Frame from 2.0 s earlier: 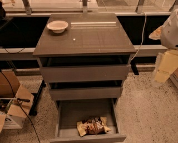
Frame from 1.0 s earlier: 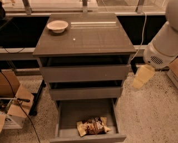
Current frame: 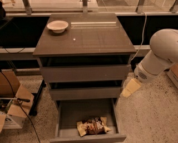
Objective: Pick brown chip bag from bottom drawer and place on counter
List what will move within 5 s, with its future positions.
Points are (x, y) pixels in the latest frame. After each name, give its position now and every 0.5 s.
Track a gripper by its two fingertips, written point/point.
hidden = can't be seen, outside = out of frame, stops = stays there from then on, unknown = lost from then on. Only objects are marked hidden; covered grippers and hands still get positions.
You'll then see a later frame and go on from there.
robot gripper with yellow fingers: (123, 97)/(140, 75) (113, 101)/(131, 86) (103, 106)/(121, 97) (96, 109)/(114, 104) (93, 109)/(111, 105) (90, 110)/(108, 107) (87, 112)/(106, 112) (88, 116)/(105, 119) (89, 119)/(105, 123) (91, 121)/(104, 125) (94, 123)/(102, 126)

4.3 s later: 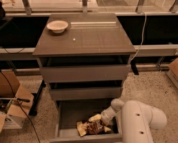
brown chip bag: (93, 127) (91, 127) (89, 127) (88, 126) (86, 126) (87, 126) (87, 126) (86, 126) (85, 126) (83, 126) (81, 126)
robot gripper with yellow fingers: (90, 120)/(105, 125) (93, 122)/(103, 126) (97, 124)/(100, 127) (95, 125)/(99, 128) (94, 127)/(98, 129) (92, 123)/(98, 127) (89, 121)/(99, 127) (86, 120)/(99, 127) (86, 123)/(97, 129) (85, 126)/(95, 130) (86, 128)/(92, 131)

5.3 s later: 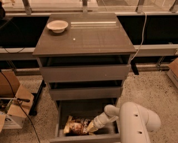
brown chip bag: (80, 126) (81, 125) (86, 122) (95, 110) (104, 94) (115, 76) (125, 57) (131, 45) (137, 33) (127, 30) (117, 27)
robot gripper with yellow fingers: (88, 130)/(91, 132) (88, 128)/(91, 130) (92, 121)/(94, 123) (99, 108)/(101, 110) (109, 89)/(112, 92) (121, 67)/(123, 70) (132, 46)/(135, 49) (137, 30)/(141, 33) (143, 14)/(146, 18) (135, 10)/(138, 14) (123, 9)/(126, 13)

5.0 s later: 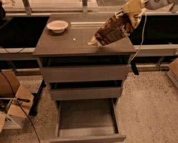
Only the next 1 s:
brown chip bag: (117, 27) (111, 29) (106, 30)
robot gripper with yellow fingers: (123, 9)/(126, 13) (115, 13)/(119, 16) (112, 16)/(115, 19)

